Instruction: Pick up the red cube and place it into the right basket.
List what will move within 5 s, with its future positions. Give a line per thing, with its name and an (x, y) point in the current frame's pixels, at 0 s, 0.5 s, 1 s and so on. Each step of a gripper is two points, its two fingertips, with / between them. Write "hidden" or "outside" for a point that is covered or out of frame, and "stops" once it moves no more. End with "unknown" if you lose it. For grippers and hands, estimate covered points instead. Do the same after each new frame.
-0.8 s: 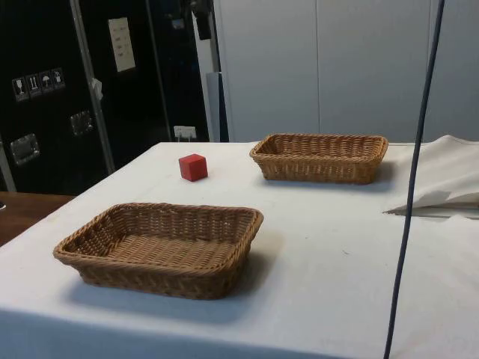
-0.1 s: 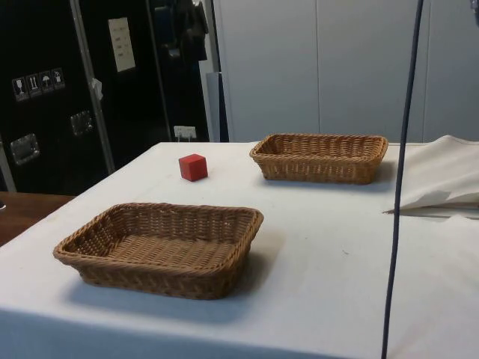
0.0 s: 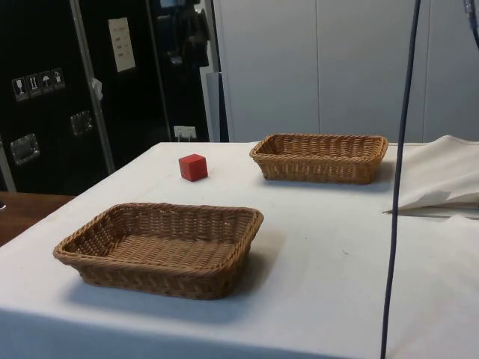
red cube: (193, 168) (193, 168) (193, 168) (193, 168) (193, 168) (193, 168) (193, 168) (195, 166) (198, 161) (204, 140) (213, 119)
black robot gripper: (177, 71)/(203, 65) (182, 89)/(207, 82) (183, 111)/(209, 102) (181, 134)/(206, 125) (179, 154)/(203, 143) (183, 164)/(208, 151) (181, 172)/(207, 159) (184, 172)/(205, 160) (188, 167)/(204, 155) (195, 146)/(210, 136) (202, 124)/(219, 116)

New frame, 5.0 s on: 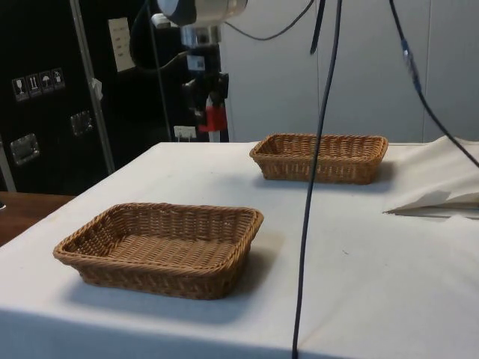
red cube: (213, 119) (226, 118) (240, 117) (255, 114) (273, 115) (290, 124) (305, 138) (313, 149) (314, 154) stops
black robot gripper: (202, 124)/(219, 116) (216, 123)/(233, 115) (231, 122)/(247, 114) (246, 118)/(261, 111) (264, 120)/(278, 112) (281, 130)/(294, 121) (297, 144)/(308, 134) (304, 156)/(317, 143) (302, 153)/(317, 140) (299, 143)/(313, 131) (291, 134)/(304, 123)

